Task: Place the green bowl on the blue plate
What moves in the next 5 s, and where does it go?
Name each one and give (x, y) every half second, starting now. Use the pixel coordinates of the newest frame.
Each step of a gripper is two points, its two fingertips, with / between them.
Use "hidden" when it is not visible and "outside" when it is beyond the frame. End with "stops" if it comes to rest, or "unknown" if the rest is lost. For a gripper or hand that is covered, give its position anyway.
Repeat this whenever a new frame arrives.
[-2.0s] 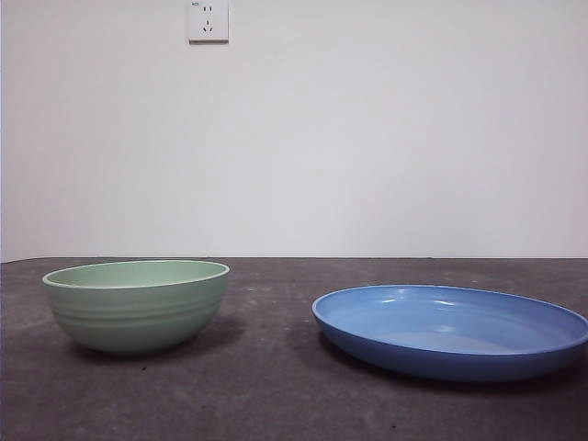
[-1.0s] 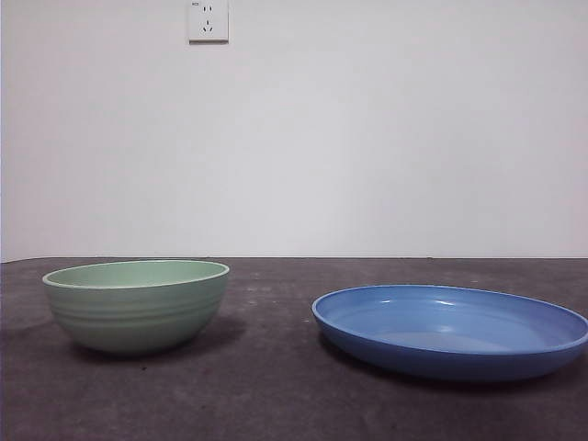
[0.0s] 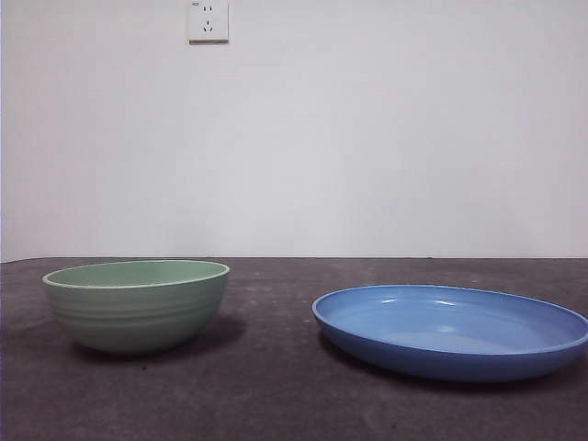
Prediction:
green bowl: (135, 305) (135, 305) (135, 305) (135, 305) (135, 305) (135, 305) (135, 305) (127, 305) (207, 236) (327, 216) (425, 268)
left gripper: outside outside outside (0, 121)/(84, 85) (12, 225)/(108, 187) (9, 314)/(108, 292) (39, 318)/(96, 304) (62, 309)/(73, 308) (145, 232)/(154, 231) (261, 211)/(269, 208) (349, 260)/(357, 258)

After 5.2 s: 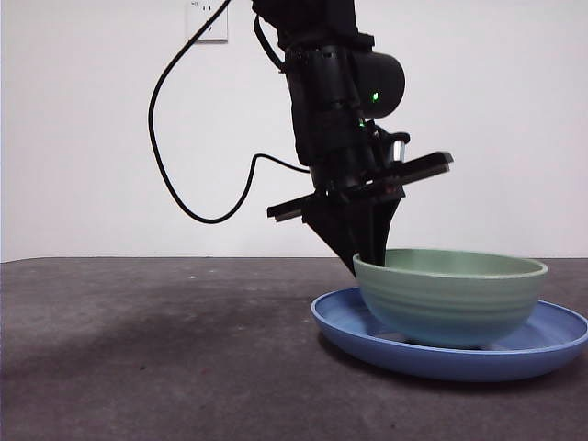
left gripper: (369, 286)/(379, 284) (343, 249)/(377, 238) (288, 158)/(372, 127) outside outside outside outside outside outside outside outside
right gripper: outside outside outside outside outside outside outside (521, 88)/(586, 135) (524, 217)/(586, 269) (522, 265)/(564, 298) (519, 301)/(538, 310)

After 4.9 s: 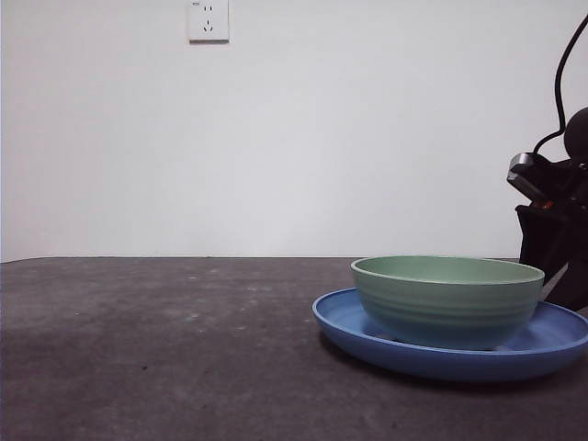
green bowl: (447, 302) (442, 300) (353, 258) (265, 276) (268, 298) stops
blue plate: (450, 333) (446, 330) (356, 289) (265, 308) (269, 329) stops
right gripper: (518, 298)/(539, 308) (524, 323)/(530, 326) (438, 278)/(444, 281) (356, 292)/(368, 297) (363, 269)/(396, 282) (424, 125)/(494, 155) outside outside outside outside outside

